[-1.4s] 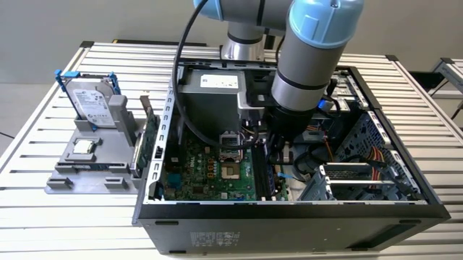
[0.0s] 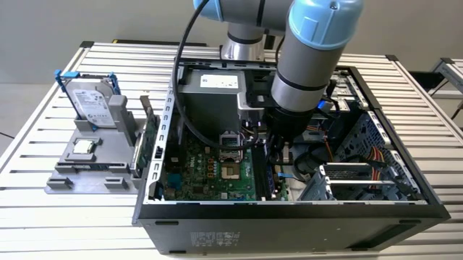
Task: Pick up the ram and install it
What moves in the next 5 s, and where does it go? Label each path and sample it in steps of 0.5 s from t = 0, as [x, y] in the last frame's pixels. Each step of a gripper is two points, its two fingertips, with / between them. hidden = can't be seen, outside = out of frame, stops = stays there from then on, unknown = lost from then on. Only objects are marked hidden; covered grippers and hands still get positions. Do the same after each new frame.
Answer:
gripper: [270, 163]/[270, 163] [271, 159]/[271, 159] [273, 154]/[273, 154] [275, 150]/[275, 150] [275, 148]/[275, 148] [276, 147]/[276, 147] [277, 145]/[277, 145] [277, 143]/[277, 143] [278, 140]/[278, 140] [279, 137]/[279, 137] [280, 135]/[280, 135]

